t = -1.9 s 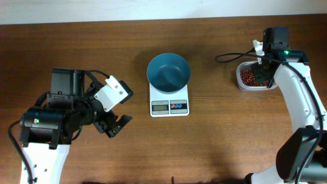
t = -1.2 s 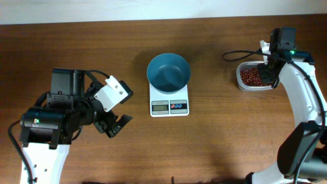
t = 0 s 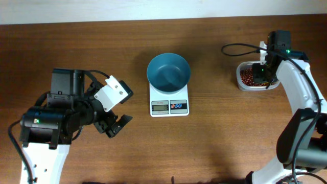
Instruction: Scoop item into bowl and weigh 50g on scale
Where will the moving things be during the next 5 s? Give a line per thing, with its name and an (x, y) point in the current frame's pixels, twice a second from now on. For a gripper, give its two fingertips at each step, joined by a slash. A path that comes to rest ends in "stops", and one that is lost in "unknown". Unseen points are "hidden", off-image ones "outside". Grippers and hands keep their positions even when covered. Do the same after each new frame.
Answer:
yellow measuring scoop: hidden hidden hidden (262, 79) (261, 79) (260, 80) (262, 81) (263, 80) (264, 80) (262, 74) (260, 67)
right gripper: (255, 79)/(258, 77) (258, 80)/(259, 78) (257, 82)/(258, 80) (260, 85)/(262, 82) (257, 85)/(259, 81) (256, 84)/(259, 81) (259, 87)/(261, 85) (262, 87)/(264, 84) (264, 86)/(266, 83) (264, 82)/(266, 79) (262, 76)/(264, 74)

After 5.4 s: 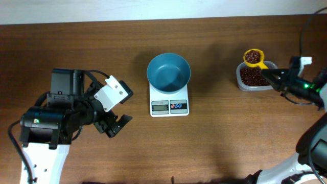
yellow measuring scoop: (259, 62) (211, 65) (187, 66) (182, 64) stops
right gripper: (261, 73)/(263, 70) (217, 74)/(219, 71) (194, 74)/(196, 71) (188, 72)/(190, 68) stops

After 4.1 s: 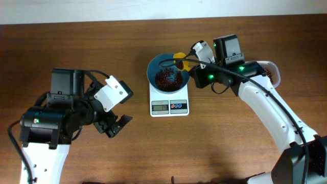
yellow measuring scoop: (185, 65) (184, 64) (184, 64) (183, 63) (178, 62) (198, 42) (264, 54) hidden (261, 80) (272, 77) (234, 47)
right gripper: (189, 73)/(191, 70) (188, 72)/(190, 69) (188, 72)/(190, 69) (187, 72)/(189, 69) (182, 75)/(185, 72) (200, 53)/(203, 51) (259, 68)/(262, 66) (255, 80)/(257, 77) (259, 80)/(261, 78) (272, 82)/(274, 80) (238, 57)/(240, 54)

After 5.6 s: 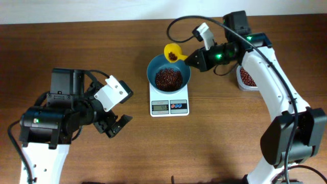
yellow measuring scoop: (179, 56) (181, 61) (182, 59) (177, 58) (177, 58) (176, 57) (177, 62) (174, 57) (178, 61) (178, 60) (175, 56)
right gripper: (184, 62)/(186, 59) (185, 66)/(188, 63) (185, 64)/(187, 61) (180, 63)/(183, 60) (179, 63)/(182, 60) (178, 62)/(180, 59) (177, 68)/(180, 65) (179, 62)/(181, 59) (181, 63)/(183, 60) (181, 62)/(183, 59) (178, 60)/(181, 57)

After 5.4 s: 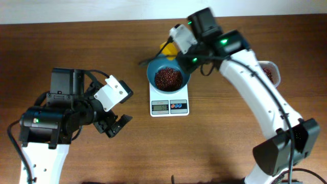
yellow measuring scoop: (173, 53) (244, 25) (323, 1) hidden (311, 112) (265, 122) (271, 127) (272, 125) (273, 132) (273, 138) (272, 140)
right gripper: (176, 58)/(179, 55) (245, 34)/(247, 31) outside outside (303, 122)/(307, 119) (259, 128)/(263, 127) (262, 129)/(266, 128) (251, 121)/(267, 121) (265, 128)/(283, 121) (270, 131)/(287, 121) (269, 130)/(281, 117)

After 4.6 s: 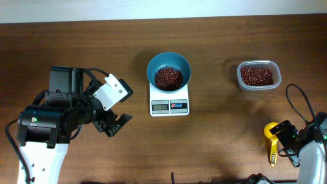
left gripper: (132, 93)/(132, 117) (133, 91)/(132, 116) (133, 91)/(132, 116) (133, 91)/(132, 116) (133, 91)/(132, 116) (133, 91)/(132, 116) (133, 91)/(132, 116) (132, 92)/(132, 117) (118, 98)/(127, 116) (93, 107)/(120, 114) (81, 110)/(112, 112)
right gripper: (270, 131)/(287, 121) (269, 130)/(280, 116) (253, 132)/(274, 129) (238, 131)/(267, 133) (226, 116)/(256, 105) (227, 107)/(255, 101) (226, 108)/(254, 104) stops

